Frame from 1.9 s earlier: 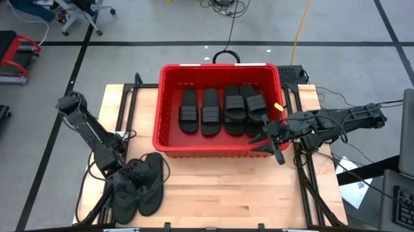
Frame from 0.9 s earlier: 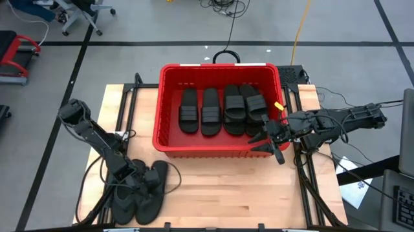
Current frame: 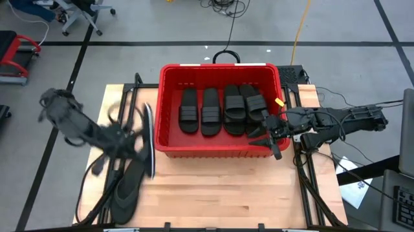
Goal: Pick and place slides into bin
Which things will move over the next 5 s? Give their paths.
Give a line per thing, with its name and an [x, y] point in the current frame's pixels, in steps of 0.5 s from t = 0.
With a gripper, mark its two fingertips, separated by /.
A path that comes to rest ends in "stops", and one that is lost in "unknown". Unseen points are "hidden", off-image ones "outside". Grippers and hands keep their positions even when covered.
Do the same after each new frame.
black flip-flop: [148, 140] [172, 88] [188, 94] [203, 101] [210, 105] [211, 107] stops
robot's left gripper: [141, 162]/[141, 162] [171, 102]/[171, 102] [211, 97]/[211, 97] [221, 101]/[221, 101] [219, 106]/[219, 106] [215, 106]/[215, 106] [219, 103]/[219, 103] [217, 105]/[217, 105] [218, 109]/[218, 109] [218, 108]/[220, 110] [222, 107]/[224, 109]
robot's right gripper: [249, 143]/[248, 138] [248, 140]/[247, 135] [246, 133]/[246, 128] [252, 130]/[251, 125] stops

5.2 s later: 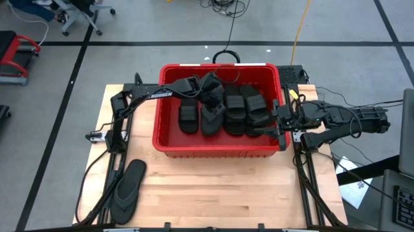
robot's left gripper: [223, 104]/[225, 107] [223, 104]/[225, 106] [219, 103]/[222, 105] [223, 101]/[225, 103] [222, 99]/[224, 102] [221, 95]/[223, 99] [219, 97]/[221, 101] [210, 95]/[209, 98] [181, 117]/[181, 117] [182, 124]/[182, 124] [186, 150]/[186, 150]
robot's right gripper: [254, 129]/[254, 124] [254, 129]/[254, 124] [254, 129]/[254, 124] [255, 130]/[254, 124] [255, 130]/[254, 125] [255, 130]/[254, 125] [255, 131]/[254, 126] [250, 134]/[250, 132] [247, 133]/[247, 133] [248, 117]/[248, 117] [249, 125]/[249, 125]

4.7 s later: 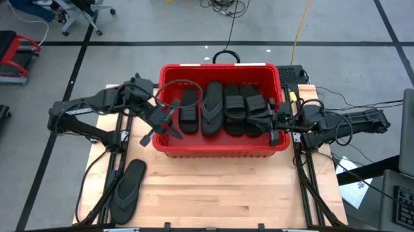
black flip-flop: [128, 192] [128, 192] [128, 192] [128, 192] [128, 192] [128, 192] [129, 191] [133, 191] [139, 195] [151, 184] [175, 144]
robot's left gripper: [181, 138]/[181, 138] [191, 154]/[191, 154] [174, 185]/[174, 185] [136, 214]/[136, 214] [135, 199]/[135, 203] [130, 193]/[130, 205] [128, 193]/[132, 204] [128, 195]/[130, 202] [133, 210]/[133, 210] [141, 212]/[141, 212] [170, 164]/[170, 164]
robot's right gripper: [248, 118]/[248, 118] [250, 133]/[250, 133] [260, 168]/[260, 168] [245, 186]/[245, 186] [248, 194]/[248, 194] [254, 194]/[254, 194] [255, 191]/[255, 191] [255, 190]/[255, 190] [254, 187]/[254, 187] [253, 184]/[253, 184] [262, 175]/[262, 175]

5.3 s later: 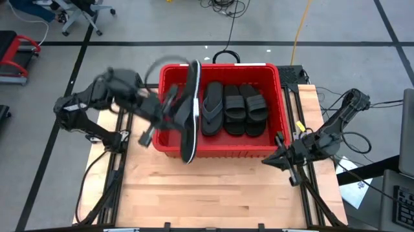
black flip-flop: [191, 111] [200, 97] [193, 101] [193, 102] [192, 101] [191, 105] [189, 107] stops
robot's left gripper: [186, 132]/[186, 132] [204, 104]/[204, 104] [197, 110]/[197, 110] [201, 108]/[201, 108] [197, 108]/[197, 108] [193, 114]/[193, 114] [194, 115]/[194, 115] [193, 114]/[195, 117] [194, 117]/[197, 122] [193, 110]/[196, 119] [202, 108]/[200, 115]
robot's right gripper: [264, 164]/[264, 164] [266, 150]/[266, 150] [273, 155]/[273, 155] [273, 151]/[273, 151] [273, 150]/[273, 150] [275, 145]/[275, 145] stops

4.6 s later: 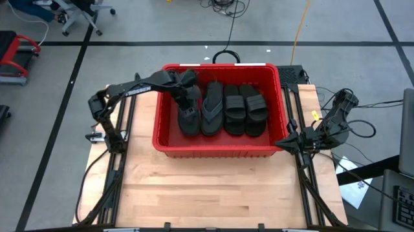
robot's left gripper: [193, 109]/[196, 117] [201, 118]/[199, 121] [210, 142]/[210, 142] [216, 119]/[216, 119] [191, 111]/[191, 111] [188, 112]/[188, 112] [190, 114]/[190, 114] [195, 125]/[195, 125] [190, 114]/[190, 114] [169, 120]/[169, 120] [168, 122]/[168, 122]
robot's right gripper: [275, 145]/[275, 145] [275, 145]/[275, 145] [288, 139]/[288, 139] [289, 125]/[289, 125] [289, 140]/[289, 140] [282, 164]/[282, 164] [276, 154]/[276, 154] [273, 158]/[273, 158] [272, 139]/[272, 139] [277, 133]/[277, 133] [274, 130]/[274, 130]

